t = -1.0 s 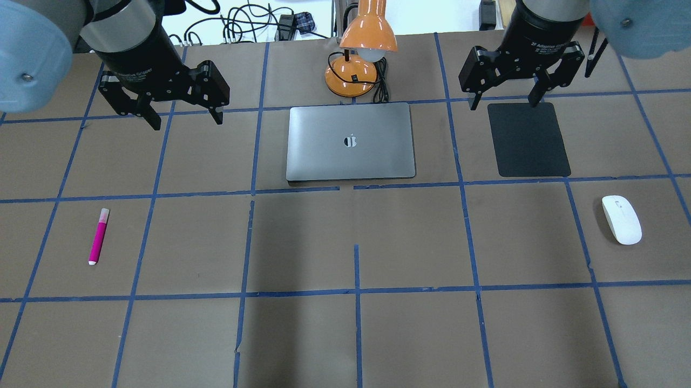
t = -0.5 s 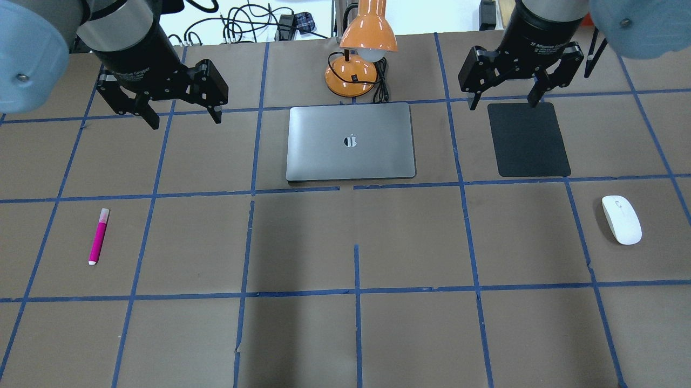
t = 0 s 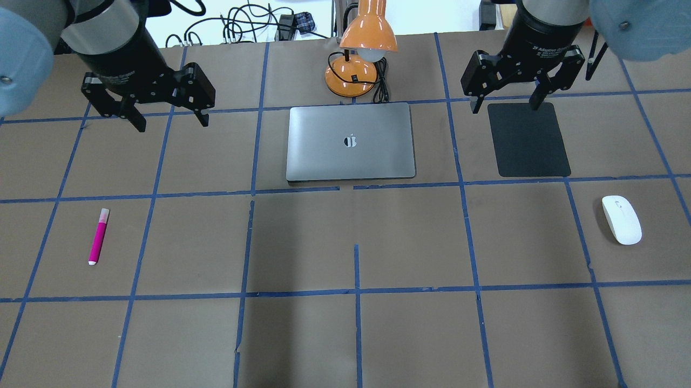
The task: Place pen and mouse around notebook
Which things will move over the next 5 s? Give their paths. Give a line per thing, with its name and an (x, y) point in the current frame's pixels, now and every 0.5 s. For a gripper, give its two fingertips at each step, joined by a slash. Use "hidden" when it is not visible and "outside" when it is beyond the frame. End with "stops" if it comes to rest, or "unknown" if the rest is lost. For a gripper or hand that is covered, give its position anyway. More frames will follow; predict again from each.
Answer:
pink pen: (98, 237) (98, 237) (98, 237) (98, 237) (98, 237) (95, 235) (129, 219) (207, 204) (295, 201) (344, 223) (355, 226)
white computer mouse: (621, 220) (621, 220) (621, 220) (621, 220) (621, 220) (621, 220) (626, 206) (605, 173) (551, 135) (534, 142) (530, 145)
robot's left gripper: (145, 128)/(203, 123) (62, 169)/(113, 163) (53, 207)/(93, 208) (80, 224)/(113, 224) (90, 227)/(113, 226) (97, 225)/(104, 225) (116, 210)/(124, 209) (202, 193)/(209, 189) (285, 199)/(290, 193) (330, 224)/(332, 217) (342, 228)/(344, 220)
robot's right gripper: (477, 110)/(532, 107) (563, 139)/(611, 135) (609, 191)/(652, 185) (612, 210)/(652, 205) (607, 218)/(646, 214) (607, 219)/(641, 216) (616, 214)/(642, 211) (599, 165)/(626, 160) (536, 135)/(561, 134) (522, 142)/(546, 141) (519, 135)/(556, 135)

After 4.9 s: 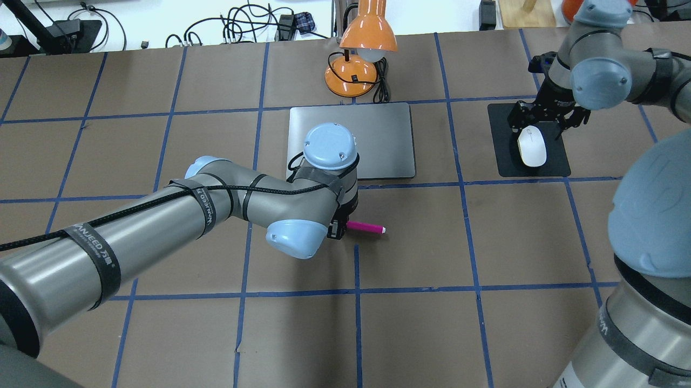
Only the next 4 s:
robot's left gripper: (342, 228)/(343, 221) (338, 229)/(344, 211) (275, 200)/(312, 174) (188, 164)/(241, 155) (148, 135)/(203, 129) (146, 134)/(202, 128) stops
robot's right gripper: (517, 138)/(552, 138) (530, 113)/(573, 113) (484, 111)/(540, 108) (460, 123)/(517, 117) (481, 119)/(537, 115) stops

